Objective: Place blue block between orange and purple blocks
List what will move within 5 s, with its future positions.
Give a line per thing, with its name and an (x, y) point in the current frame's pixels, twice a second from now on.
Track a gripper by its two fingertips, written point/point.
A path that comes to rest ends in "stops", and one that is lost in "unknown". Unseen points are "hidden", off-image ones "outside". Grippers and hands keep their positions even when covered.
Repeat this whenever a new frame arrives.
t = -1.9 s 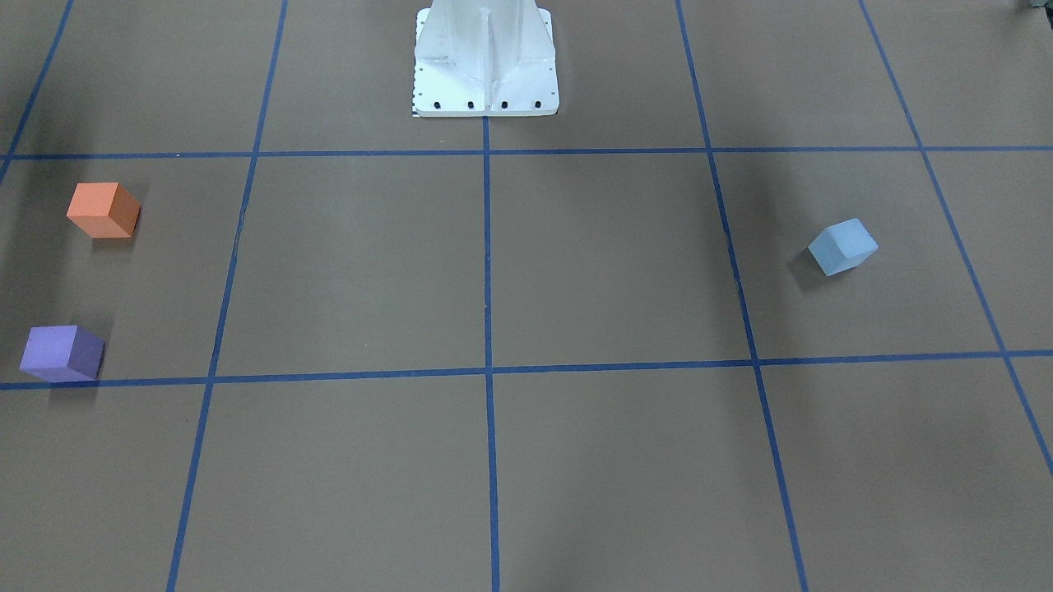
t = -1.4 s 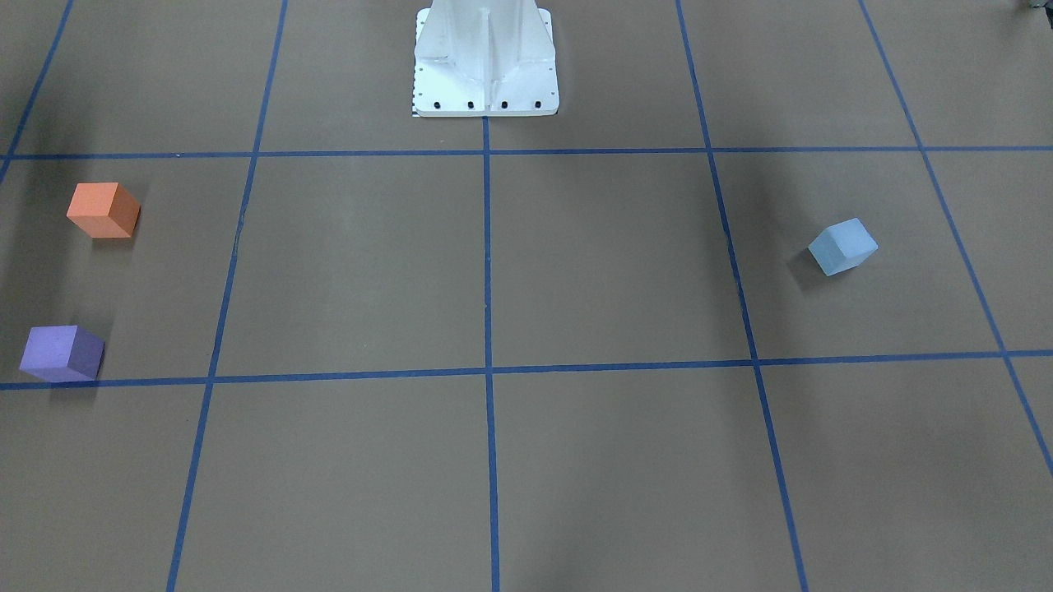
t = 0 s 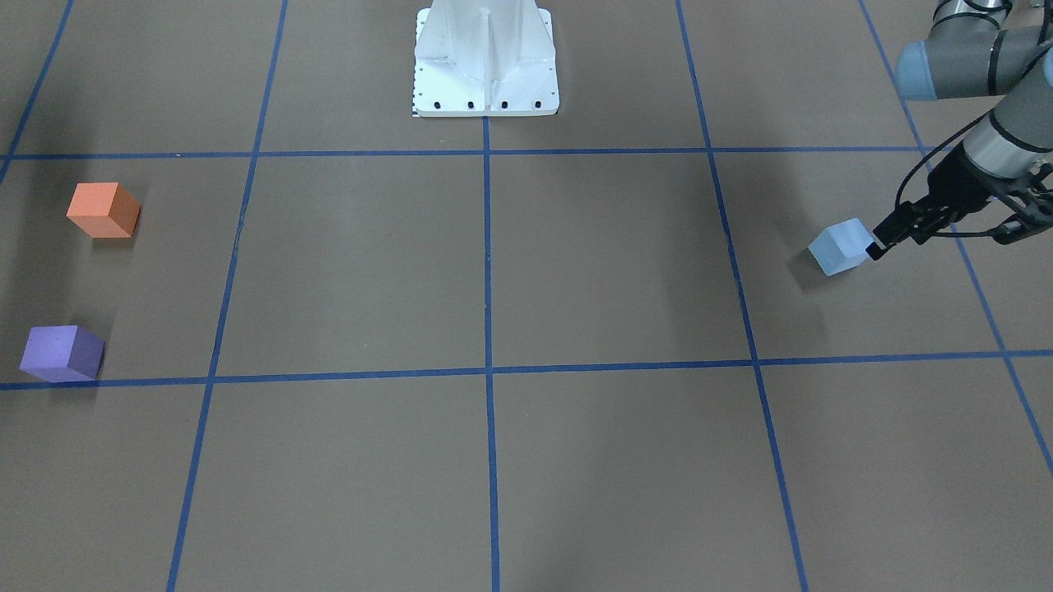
light blue block: (842, 247) (842, 247) (842, 247) (842, 247) (835, 248) (789, 253) (718, 258) (623, 265) (529, 272) (483, 274) (483, 273)
robot's left gripper: (913, 242)/(871, 255) (877, 237)/(835, 252) (869, 231)/(825, 246) (863, 232)/(819, 247) (854, 238)/(819, 249) (826, 237)/(797, 244) (692, 234)/(656, 239) (559, 233)/(522, 234) (504, 268)/(467, 269) (501, 269)/(466, 270) (511, 268)/(456, 270)

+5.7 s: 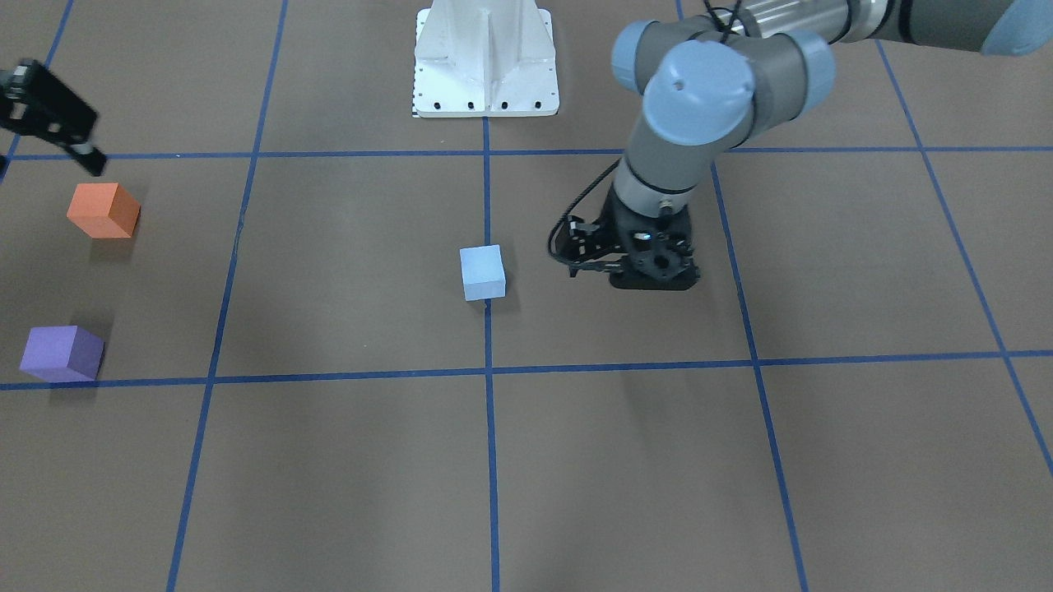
light blue block: (482, 271) (482, 271) (482, 271) (482, 271) (482, 271) (483, 271) (485, 270) (486, 268) (416, 268) (302, 269) (189, 270)
robot's left gripper: (638, 273)/(574, 271) (812, 262)/(745, 255) (884, 262)/(815, 254) (895, 264)/(825, 256) (897, 265)/(827, 257) (897, 267)/(828, 260) (897, 269)/(827, 261) (895, 270)/(826, 262) (901, 270)/(831, 262) (955, 270)/(881, 259) (999, 258)/(924, 247)
robot's right gripper: (96, 167)/(4, 169) (349, 176)/(265, 181) (458, 239)/(389, 246) (504, 262)/(441, 273) (511, 270)/(452, 282) (512, 274)/(455, 284) (506, 278)/(451, 288) (504, 278)/(461, 283) (497, 267)/(458, 271) (371, 268)/(327, 272) (214, 269)/(167, 273)

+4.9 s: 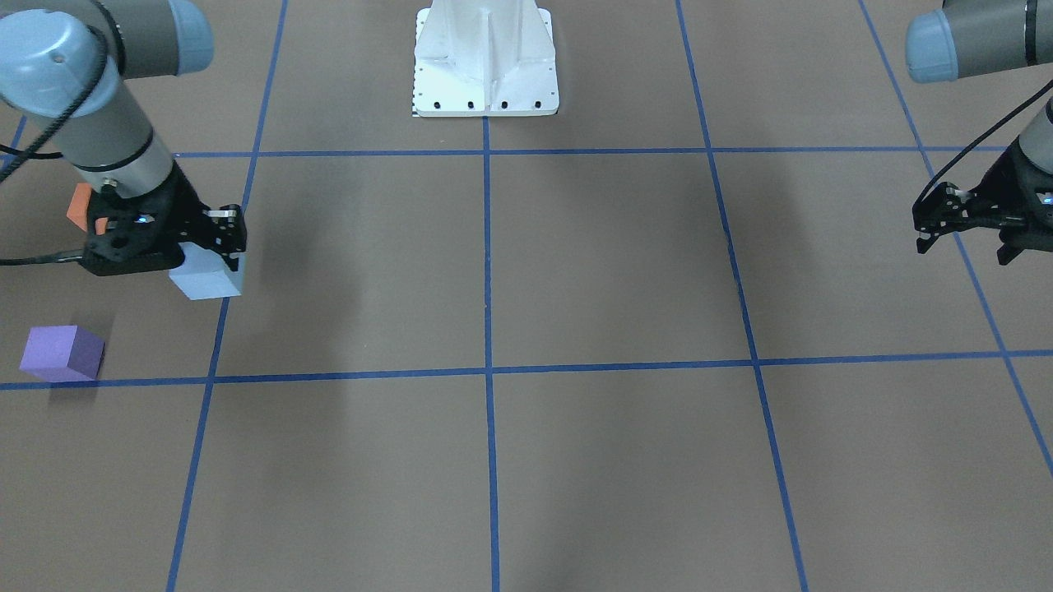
light blue block: (206, 270) (103, 273) (91, 270) stops
robot's left gripper: (996, 260)/(921, 249) (1008, 251)/(933, 242) (1008, 251)/(933, 242) (1007, 251)/(933, 242) (1008, 251)/(933, 242) (1008, 251)/(934, 242) (1008, 251)/(934, 243) (1009, 252)/(935, 243) outside/(1011, 241) outside outside
robot's right gripper: (236, 269)/(190, 274) (124, 271)/(80, 275) (95, 274)/(52, 275) (94, 269)/(53, 268) (111, 269)/(71, 269) (110, 271)/(69, 270) (116, 268)/(53, 267) (93, 252)/(27, 252) outside outside outside

